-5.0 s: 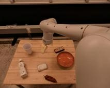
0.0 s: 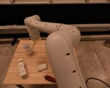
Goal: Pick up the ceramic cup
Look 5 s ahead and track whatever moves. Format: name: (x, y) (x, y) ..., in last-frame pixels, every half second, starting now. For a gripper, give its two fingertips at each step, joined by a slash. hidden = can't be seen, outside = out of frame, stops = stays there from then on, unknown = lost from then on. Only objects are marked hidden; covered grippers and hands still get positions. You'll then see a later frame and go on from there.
robot's right gripper: (32, 49)/(38, 41) (31, 49)/(37, 41) (30, 49)/(37, 41) (30, 49)/(36, 41) (30, 49)/(36, 41) (29, 49)/(35, 41) (29, 49)/(35, 41) (29, 49)/(34, 41) (28, 49)/(34, 41) stops

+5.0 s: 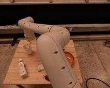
robot's right gripper: (28, 49)/(33, 41) (28, 49)/(33, 41) (28, 49)/(33, 41) (28, 49)/(33, 41) (25, 50)/(29, 41) (21, 52)/(23, 43) (23, 52)/(25, 43) (23, 53)/(26, 44) (23, 54)/(25, 45) (23, 54)/(25, 45) (24, 52)/(25, 46)

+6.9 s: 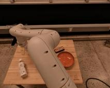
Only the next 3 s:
translucent plastic cup: (29, 49) hidden hidden hidden hidden (30, 51) (30, 51)
robot's right gripper: (23, 55)/(26, 46) (23, 56)/(26, 48) (24, 54)/(25, 51) (25, 54)/(25, 52) (25, 53)/(26, 51) (25, 52)/(26, 50) (25, 53)/(26, 49)

